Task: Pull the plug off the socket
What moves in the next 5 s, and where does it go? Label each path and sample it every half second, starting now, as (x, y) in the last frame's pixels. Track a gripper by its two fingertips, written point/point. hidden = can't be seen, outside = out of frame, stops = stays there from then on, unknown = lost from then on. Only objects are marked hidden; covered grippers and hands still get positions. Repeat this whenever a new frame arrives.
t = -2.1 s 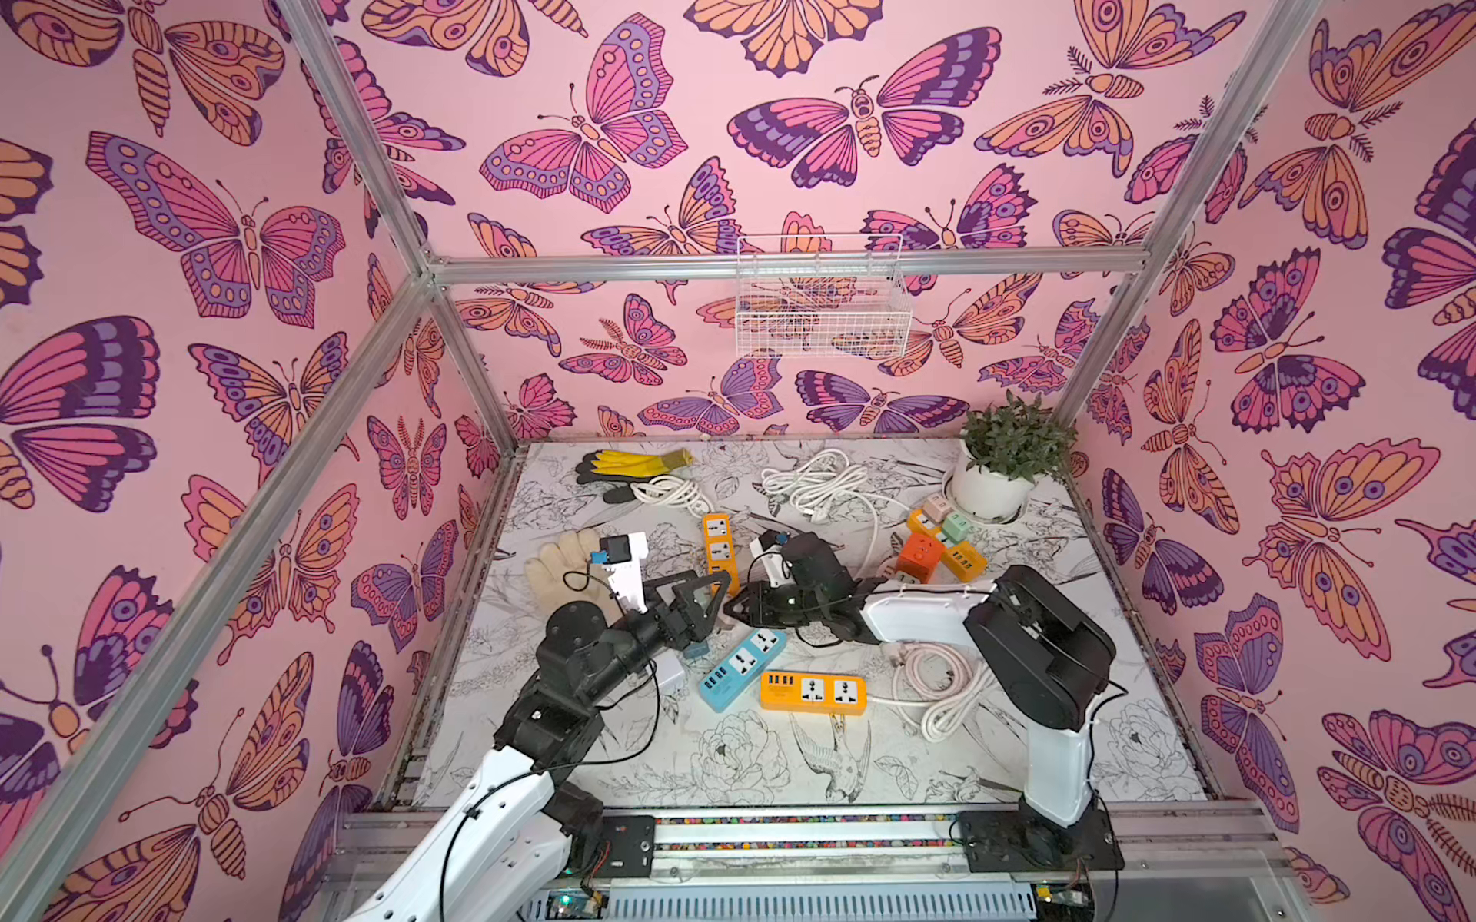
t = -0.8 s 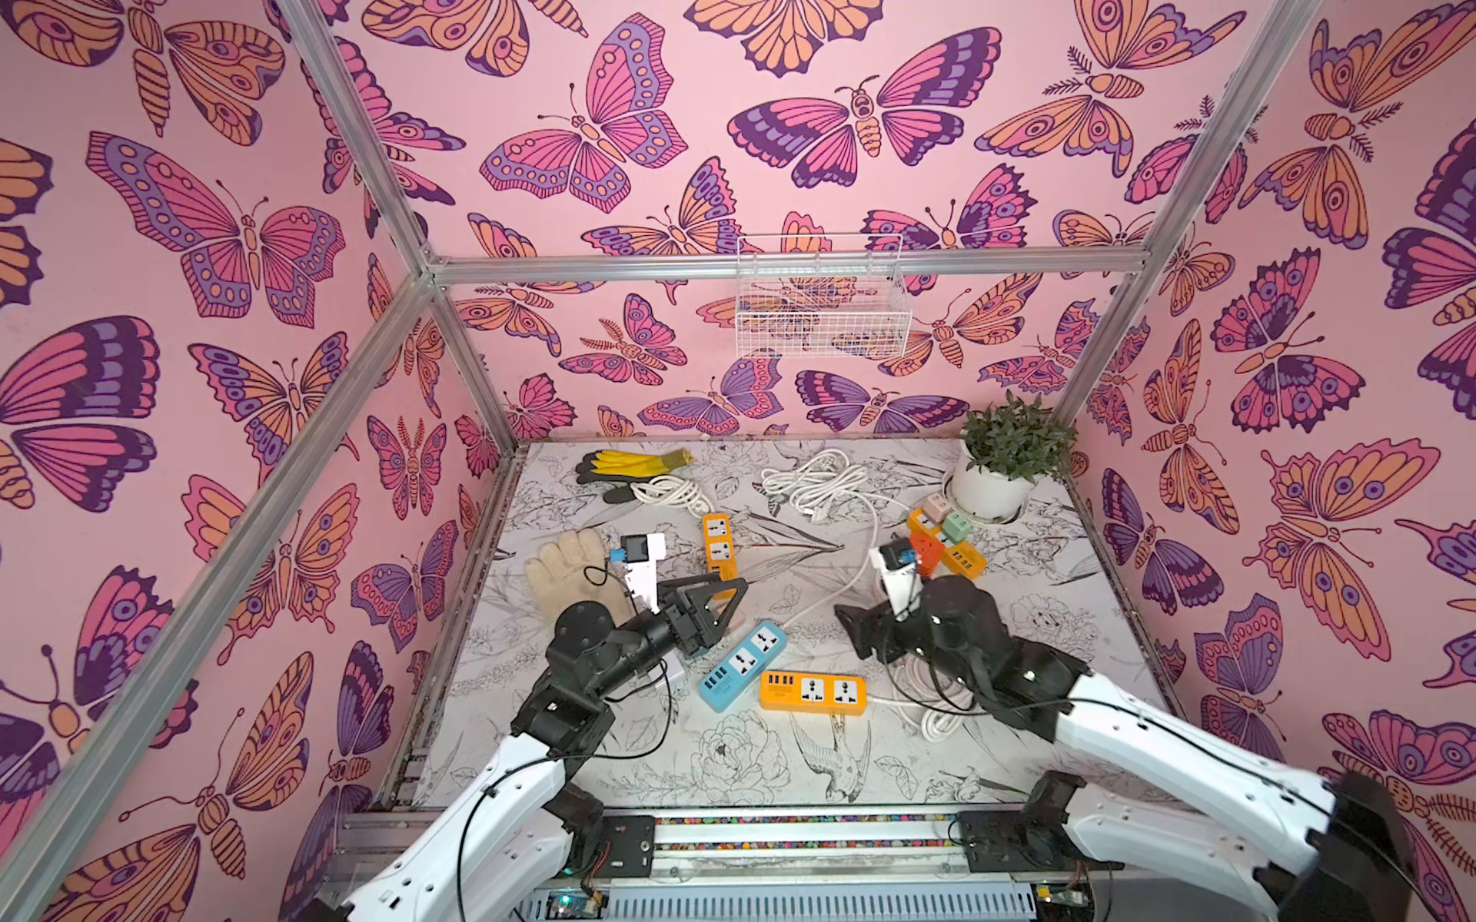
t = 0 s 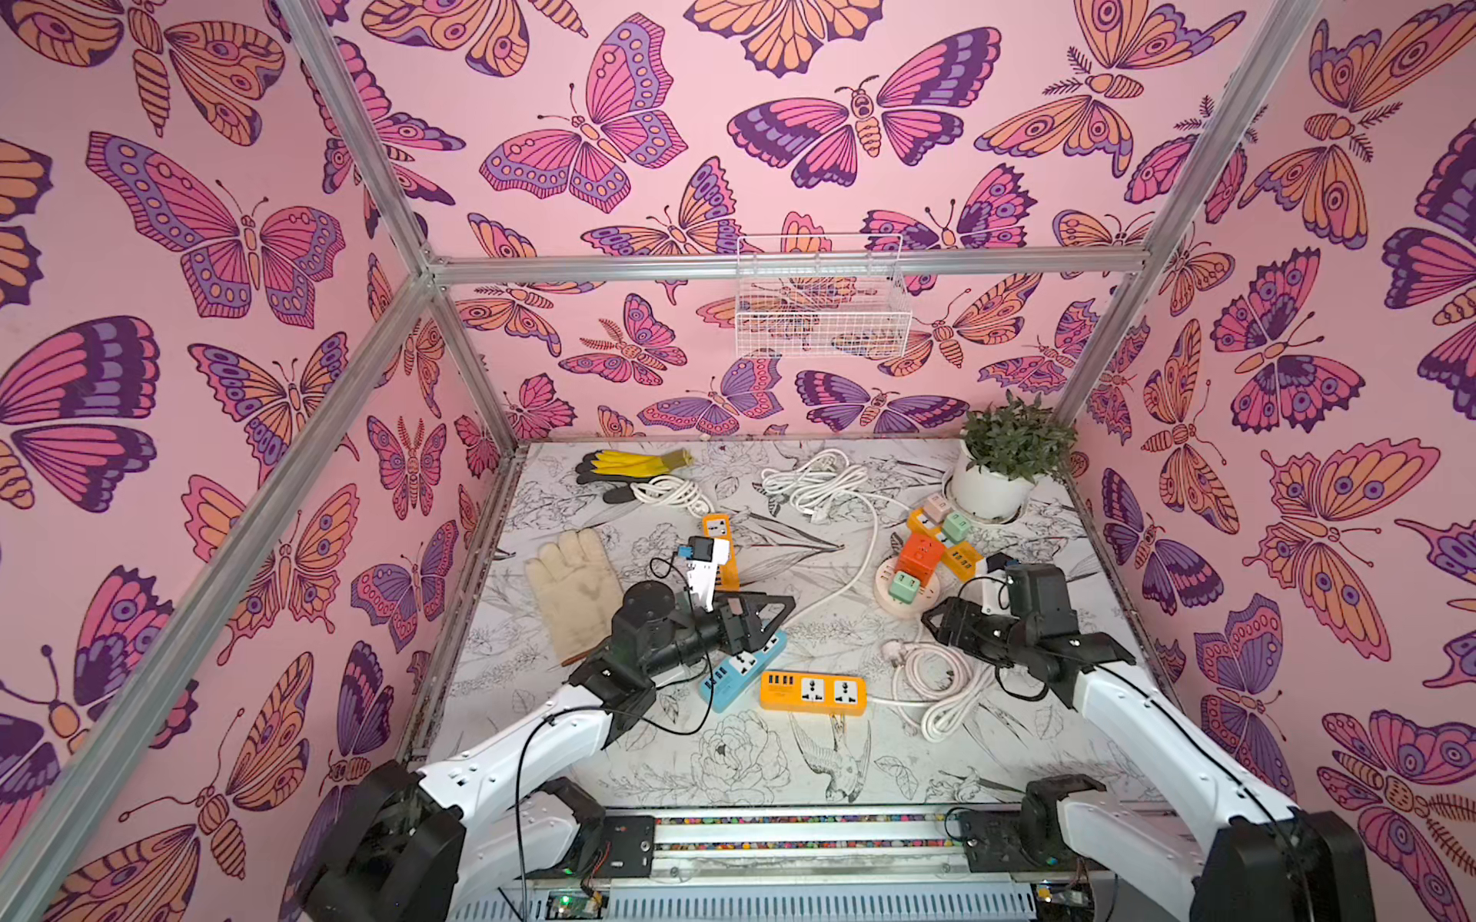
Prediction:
round pink socket: (902, 585) (902, 585) (898, 586) (886, 588) (867, 599) (859, 605) stops
red cube adapter: (920, 556) (920, 556) (916, 556) (899, 556) (881, 564) (871, 571) (870, 573) (872, 574) (872, 574) (866, 574) (858, 574)
green USB plug: (904, 588) (904, 588) (901, 588) (888, 588) (869, 597) (857, 605) hidden hidden hidden hidden hidden
robot's left gripper: (768, 598)/(794, 602) (771, 600)/(797, 604) (775, 604)/(801, 608) (775, 603)/(801, 608) (775, 603)/(801, 608) (798, 614)/(835, 626) (826, 604)/(869, 625) (836, 593)/(875, 612) stops
robot's right gripper: (923, 617)/(956, 632) (917, 613)/(949, 623) (914, 625)/(934, 631) (901, 632)/(911, 634) (879, 649)/(885, 650) (878, 634)/(898, 636) (913, 600)/(926, 611) (893, 601)/(904, 614) (883, 605)/(892, 617) stops

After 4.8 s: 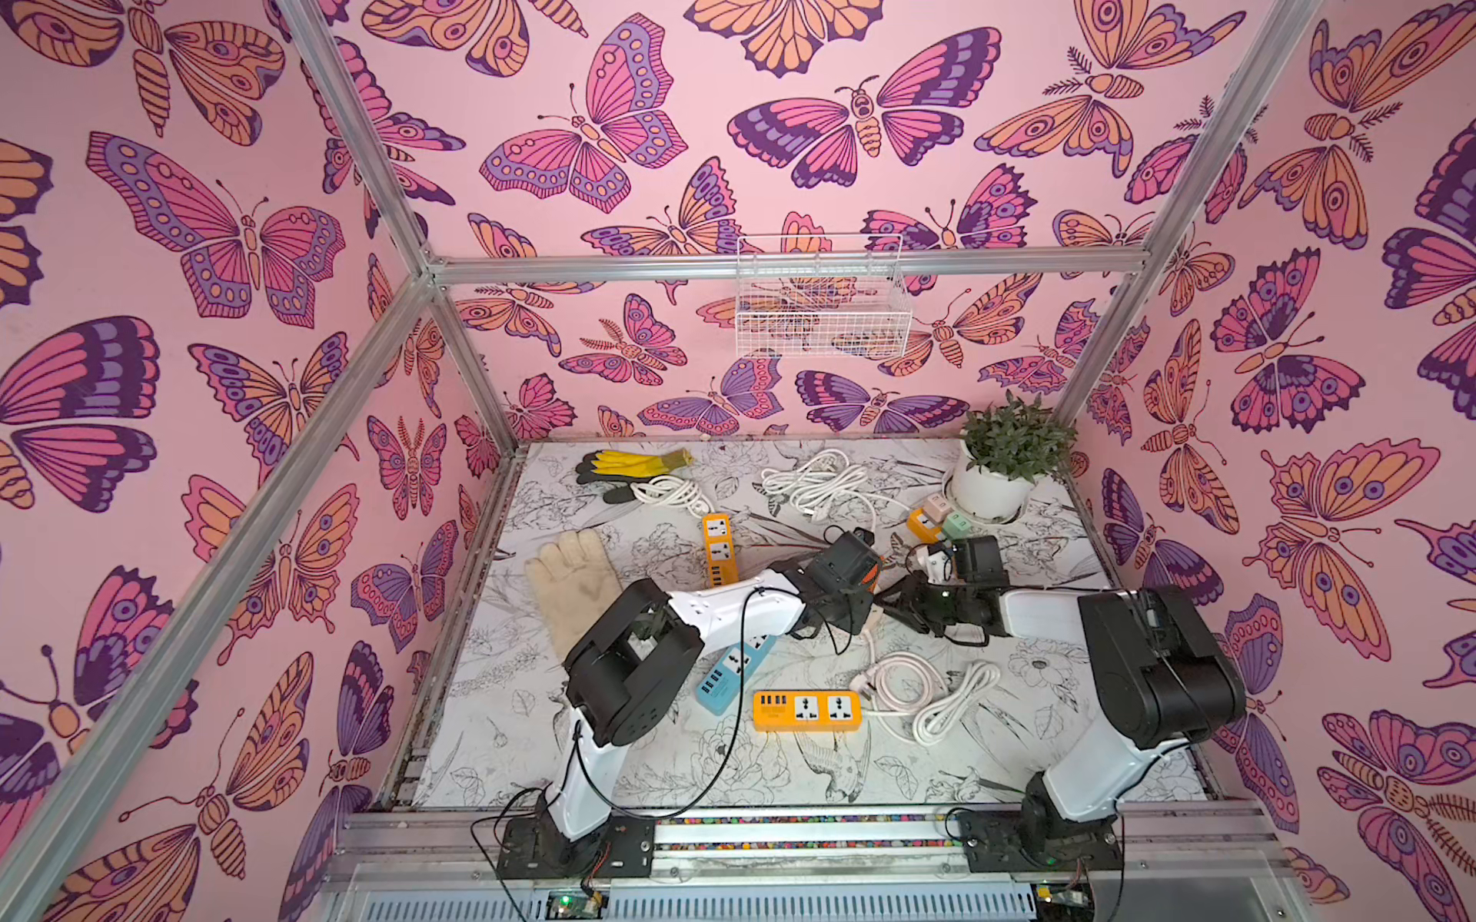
round pink socket: (856, 611) (848, 611) (841, 613) stops
red cube adapter: (860, 574) (854, 576) hidden hidden (836, 576) hidden hidden (826, 576) (831, 576) stops
robot's left gripper: (842, 600)/(866, 612) (831, 600)/(856, 609) (825, 603)/(850, 616) (819, 605)/(844, 616) (813, 606)/(838, 615) (812, 606)/(837, 620) (805, 592)/(832, 599) (684, 613)/(706, 602) (656, 605)/(673, 586) (631, 616)/(665, 574) (715, 585)/(758, 578)
robot's right gripper: (875, 602)/(884, 611) (874, 602)/(883, 611) (870, 602)/(879, 611) (855, 628)/(865, 638) (843, 613)/(855, 626) (840, 614)/(852, 626) (839, 612)/(851, 623) (842, 609)/(855, 619) (845, 609)/(859, 619) (850, 610)/(865, 620) (870, 600)/(888, 608)

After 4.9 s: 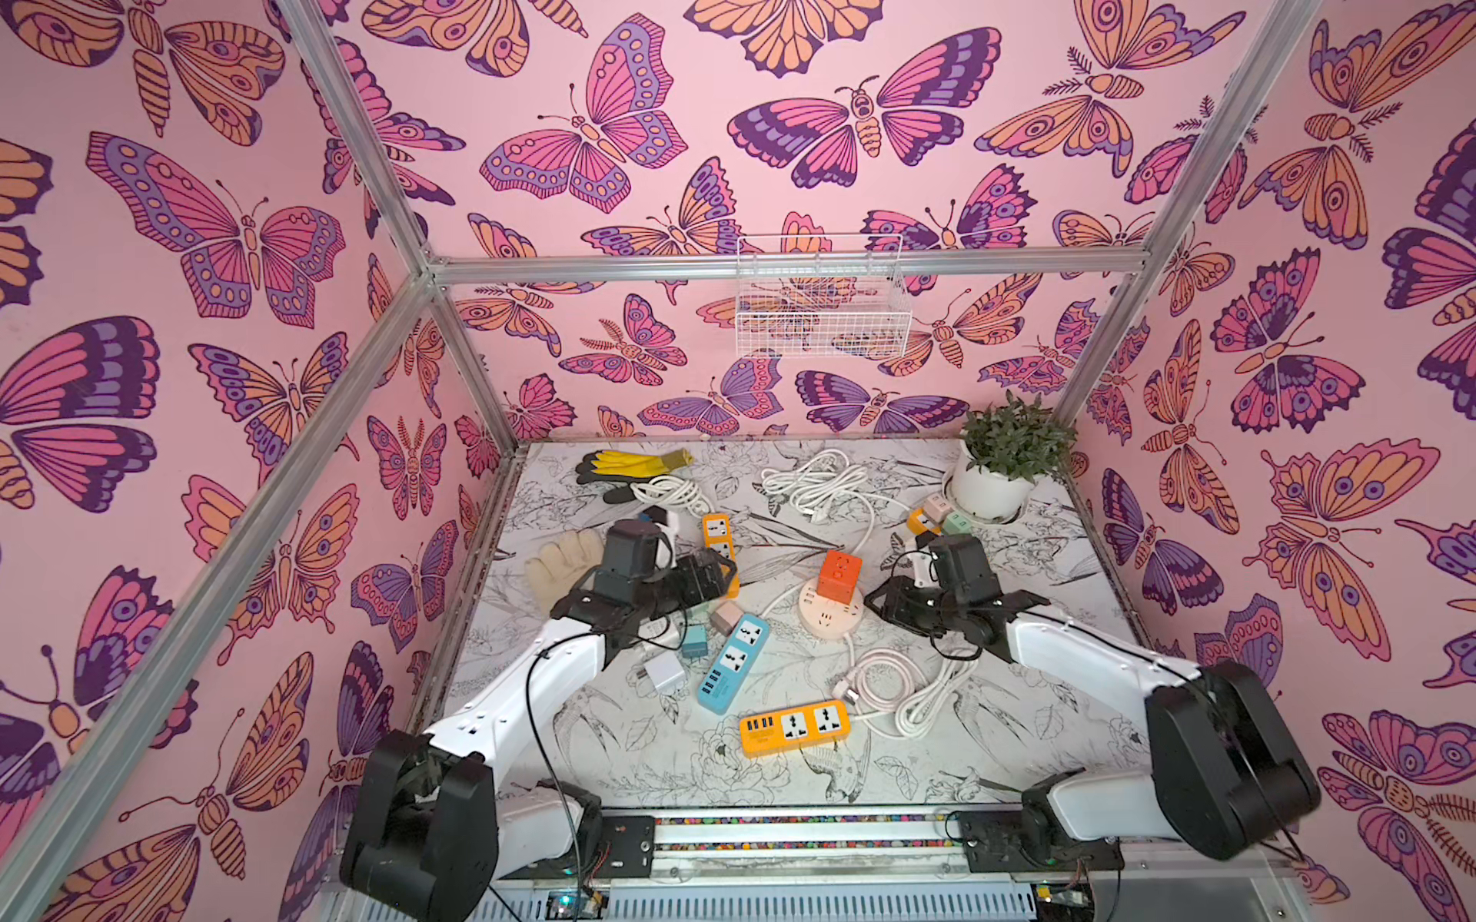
robot's left gripper: (694, 583)/(736, 567) (783, 571)/(835, 591) (816, 563)/(867, 585) (821, 570)/(861, 588) (827, 570)/(861, 585) (825, 571)/(860, 584) (821, 570)/(855, 583) stops
robot's right gripper: (866, 601)/(883, 609) (905, 610)/(921, 620) (908, 606)/(923, 616) (907, 608)/(922, 618) (883, 613)/(895, 625) (851, 612)/(862, 623) (848, 610)/(856, 618) stops

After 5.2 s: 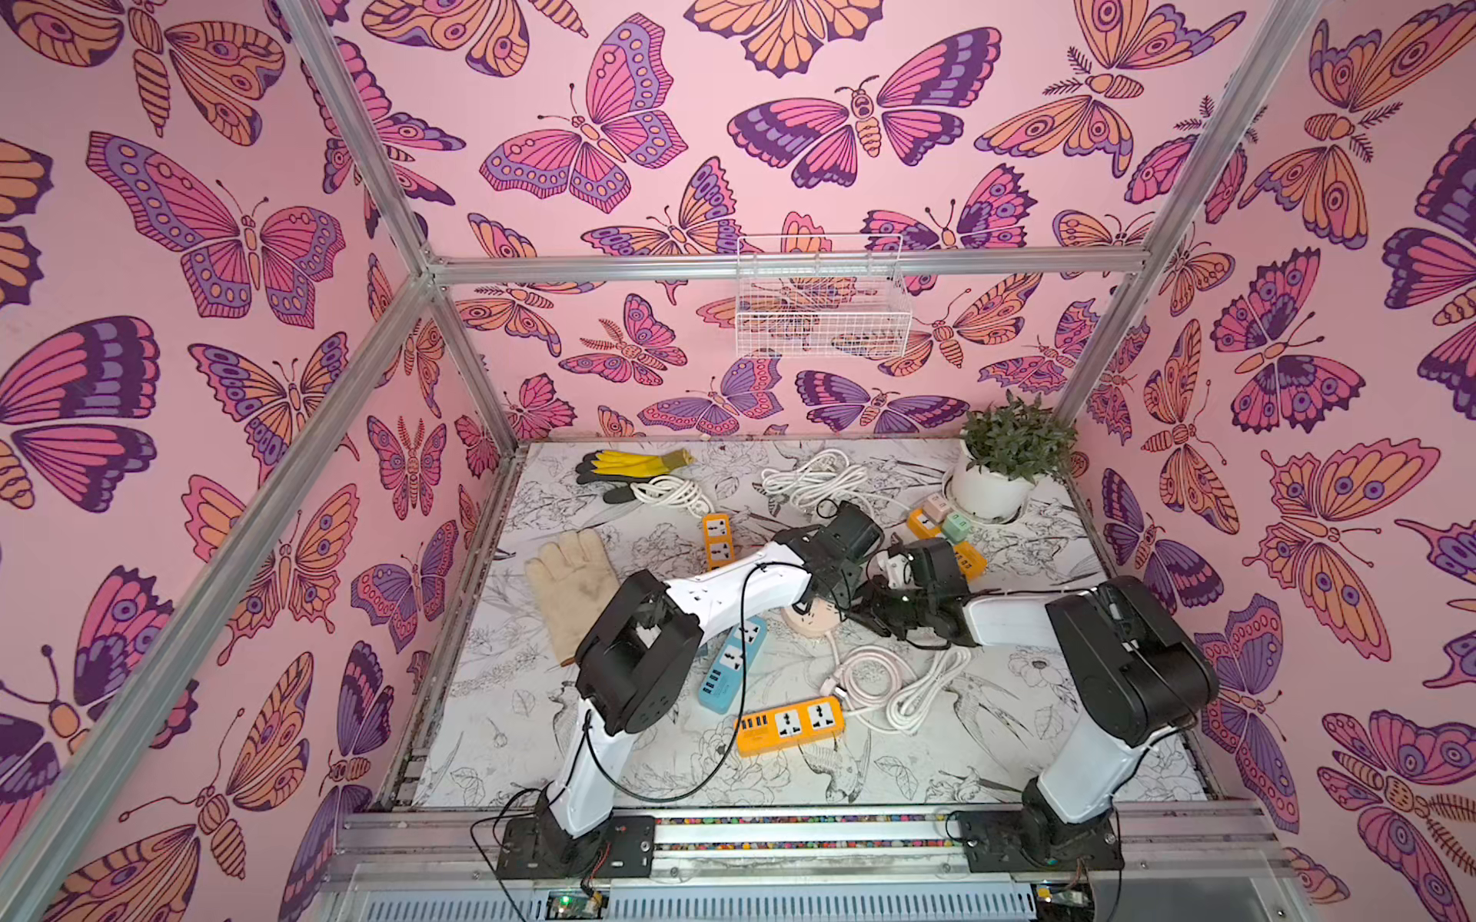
red cube adapter: hidden (816, 579) hidden hidden hidden (826, 583) (773, 574) (705, 578) (661, 579) (666, 572) (665, 565)
robot's left gripper: (812, 569)/(846, 585) (804, 572)/(840, 579) (806, 575)/(841, 590) (804, 580)/(840, 591) (801, 584)/(837, 592) (822, 570)/(859, 577) (754, 574)/(790, 574) (674, 589)/(711, 581) (642, 578)/(673, 560) (654, 566)/(684, 547) (636, 553)/(674, 533)
robot's right gripper: (838, 608)/(846, 615) (837, 607)/(846, 614) (835, 608)/(843, 615) (835, 607)/(843, 614) (834, 606)/(843, 613) (834, 606)/(842, 613) (835, 606)/(845, 613) (836, 588)/(855, 596) (890, 583)/(917, 582) (913, 590)/(941, 590) (937, 583)/(969, 583)

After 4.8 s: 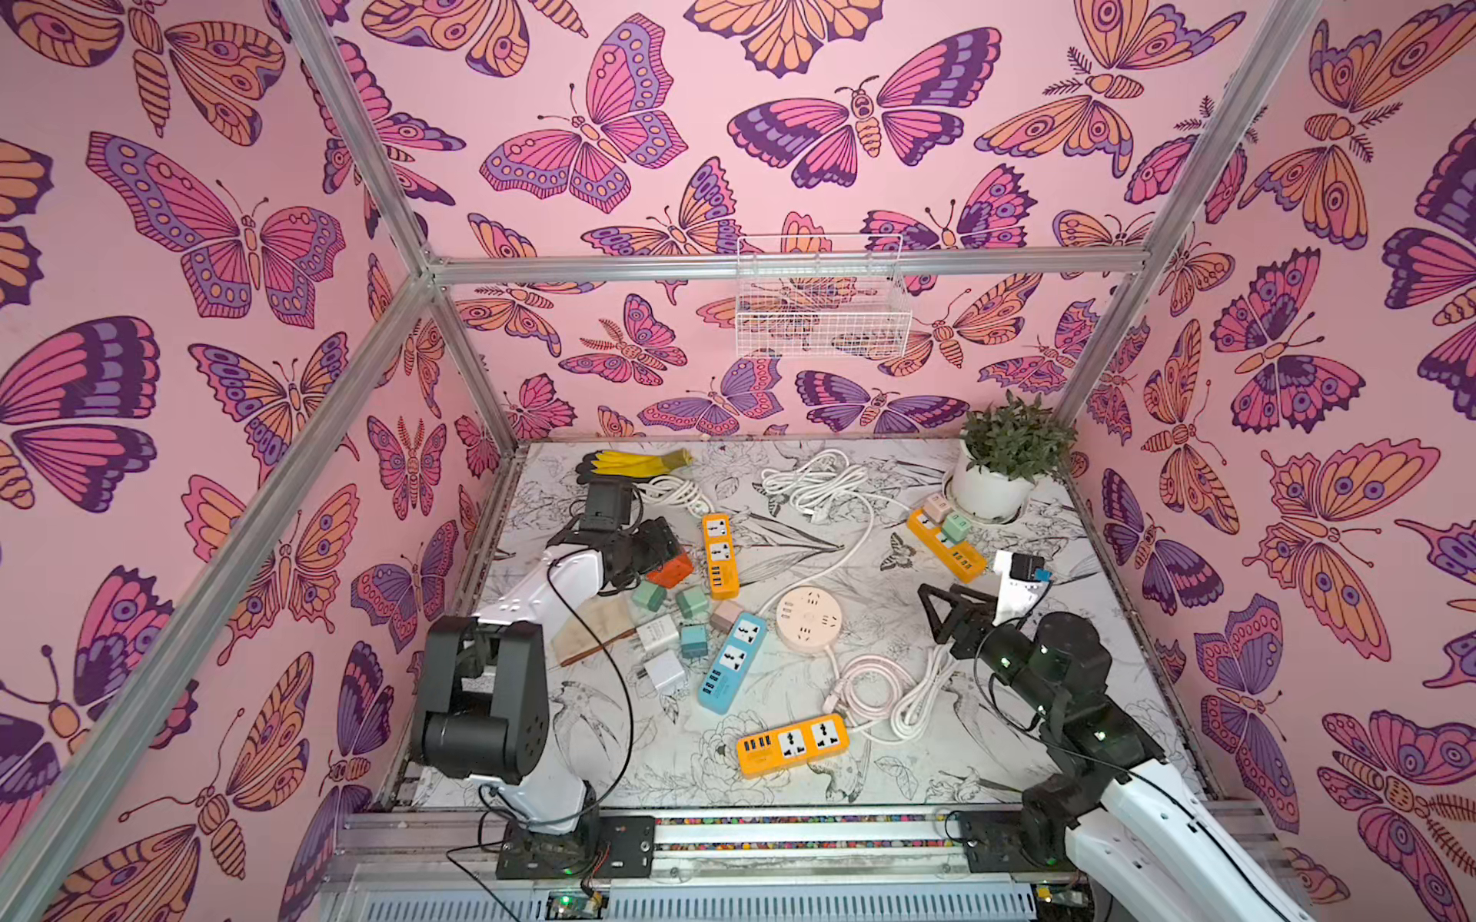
orange power strip with plugs: (948, 544) (948, 544) (948, 544) (948, 544) (947, 545) (934, 556) (905, 584) (889, 605) stops
mint green plug: (957, 526) (957, 526) (957, 526) (957, 526) (956, 526) (943, 536) (914, 567) (896, 591) stops
pink plug: (936, 507) (936, 507) (936, 507) (936, 507) (935, 508) (923, 520) (899, 550) (888, 569) stops
robot's left gripper: (642, 564)/(679, 542) (713, 566)/(744, 558) (773, 597)/(807, 608) (747, 592)/(781, 599) (744, 594)/(777, 599) (744, 594)/(776, 597) (745, 594)/(777, 598) (756, 602)/(785, 602) (821, 623)/(847, 623) (858, 631)/(875, 630) (829, 626)/(850, 623)
robot's right gripper: (921, 587)/(950, 588) (959, 573)/(1008, 578) (944, 554)/(1001, 543) (946, 567)/(997, 555) (951, 567)/(988, 559) (939, 569)/(963, 563) (899, 614)/(927, 609) (874, 643)/(910, 636) (926, 593)/(963, 601) (895, 590)/(923, 595) (887, 588)/(919, 590)

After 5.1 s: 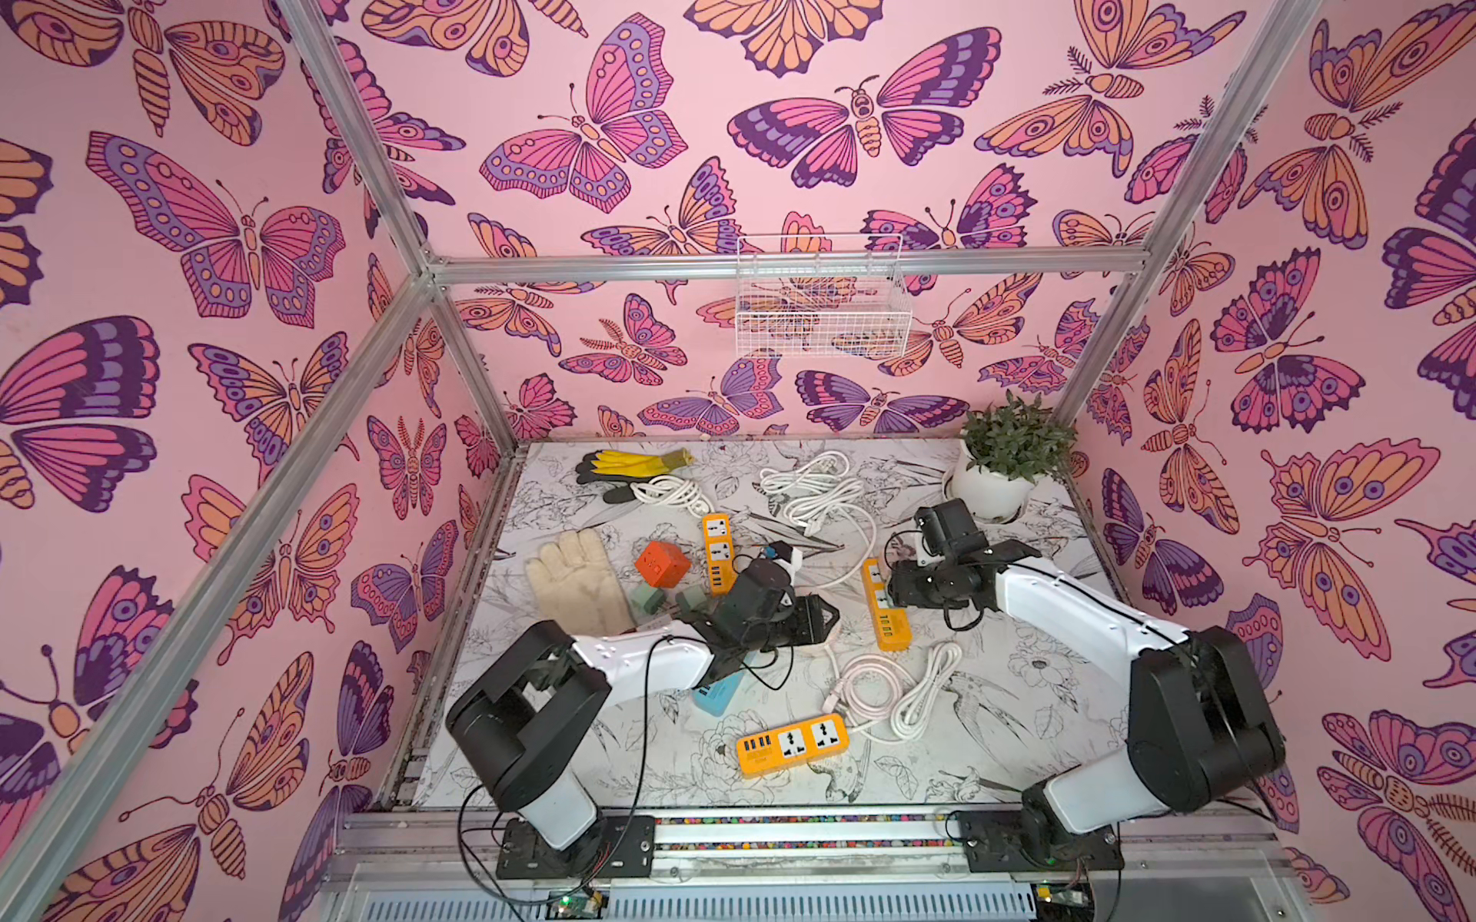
orange power strip with plugs: (886, 604) (886, 604) (886, 605) (886, 606) (870, 599) (843, 588) (830, 583) (827, 583) (821, 587) (814, 595) (807, 602)
mint green plug: (895, 590) hidden hidden (895, 592) (883, 588) (863, 581) (851, 579) (847, 579) (840, 581) (829, 584) (819, 588)
pink plug: (890, 565) (890, 565) (890, 566) (890, 567) (874, 561) (846, 552) (831, 549) (827, 549) (821, 551) (813, 556) (805, 560)
blue power strip: (729, 666) (726, 666) (724, 667) (721, 668) (713, 676) (703, 689) stops
robot's left gripper: (818, 618)/(840, 615) (782, 612)/(805, 611) (774, 609)/(797, 609) (766, 601)/(791, 601) (761, 583)/(796, 586) (745, 580)/(773, 576) (800, 600)/(815, 589) (818, 587)/(827, 578) (822, 588)/(828, 581) (799, 594)/(805, 586) (794, 596)/(802, 589)
robot's right gripper: (889, 590)/(921, 592) (871, 612)/(917, 612) (869, 622)/(907, 625) (873, 626)/(901, 626) (868, 601)/(891, 601) (856, 621)/(877, 606) (832, 620)/(852, 602) (830, 618)/(851, 602) (831, 620)/(851, 603) (847, 604)/(887, 581) (814, 595)/(830, 588)

